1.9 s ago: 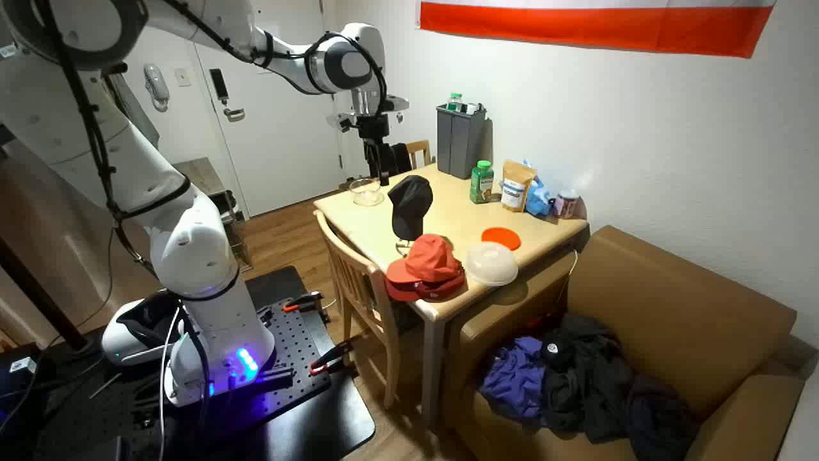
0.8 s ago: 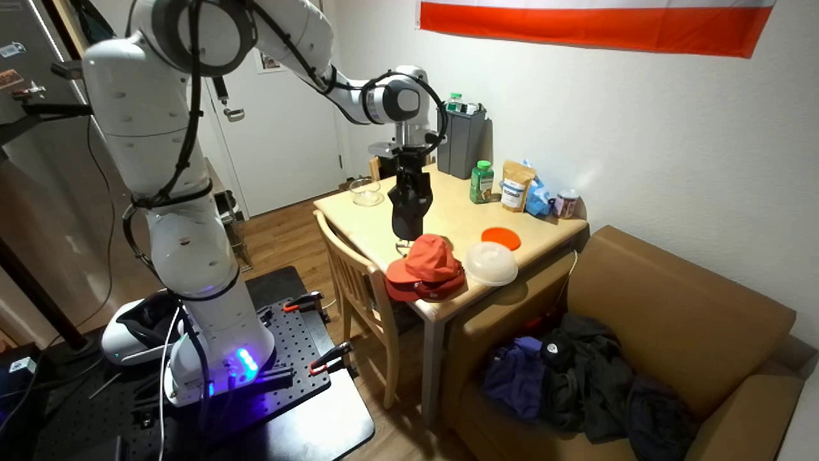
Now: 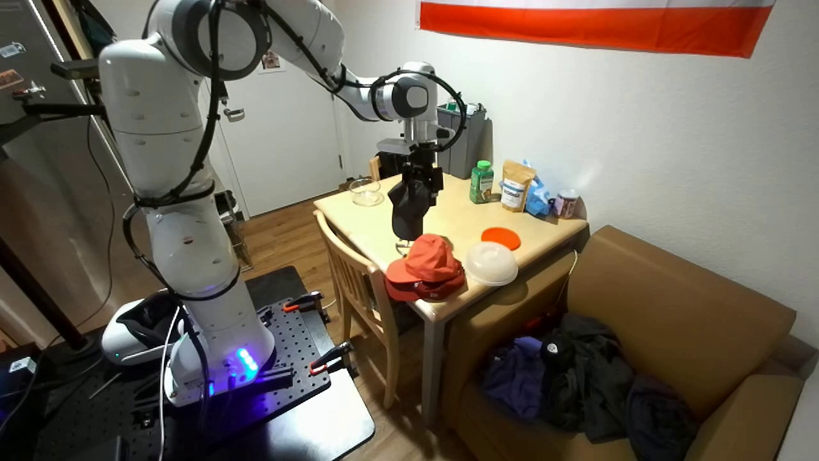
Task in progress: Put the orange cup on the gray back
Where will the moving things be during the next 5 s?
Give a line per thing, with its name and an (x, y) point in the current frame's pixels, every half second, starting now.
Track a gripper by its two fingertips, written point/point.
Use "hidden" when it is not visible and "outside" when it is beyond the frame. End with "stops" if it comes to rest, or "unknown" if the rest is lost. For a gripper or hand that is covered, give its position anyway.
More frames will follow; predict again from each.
orange baseball cap: (426, 261) (426, 261) (426, 261) (426, 261) (426, 262) (429, 259) (441, 243) (452, 222) (439, 199) (422, 180) (409, 172)
gripper: (432, 205)/(413, 200) (435, 235)/(414, 225) (447, 264)/(426, 251) (448, 260)/(427, 247) (441, 263)/(427, 254) (440, 258)/(438, 257) (446, 233)/(445, 233) (447, 212)/(446, 212) (430, 190)/(429, 189) (413, 170)/(413, 170) (403, 160)/(402, 160)

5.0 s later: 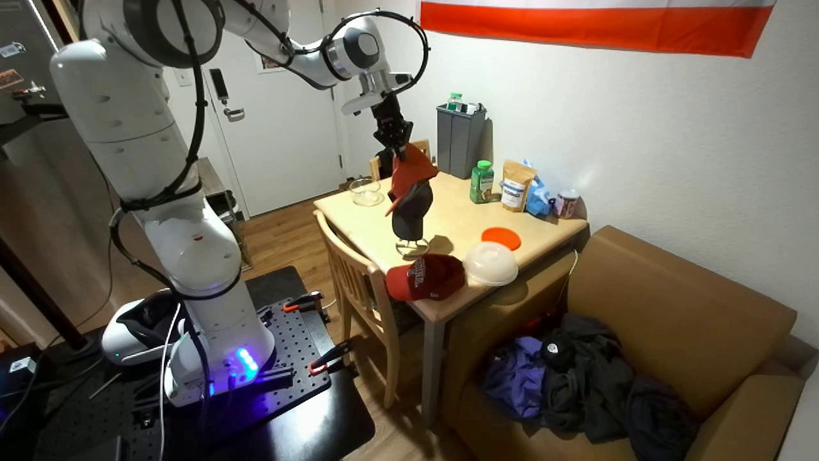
orange baseball cap: (409, 172) (400, 164) (400, 166) (399, 159) (397, 151) (401, 158) (404, 166) (407, 173) (408, 179) (409, 186) (409, 191)
gripper: (403, 160)/(402, 160) (394, 150)/(393, 151) (397, 151)/(396, 151) (398, 150)/(397, 151) (393, 133)/(392, 133) (402, 139)/(401, 139) (409, 151)/(408, 151) (412, 158)/(411, 158) (421, 171)/(421, 171) (418, 180)/(417, 180) (416, 186)/(415, 186)

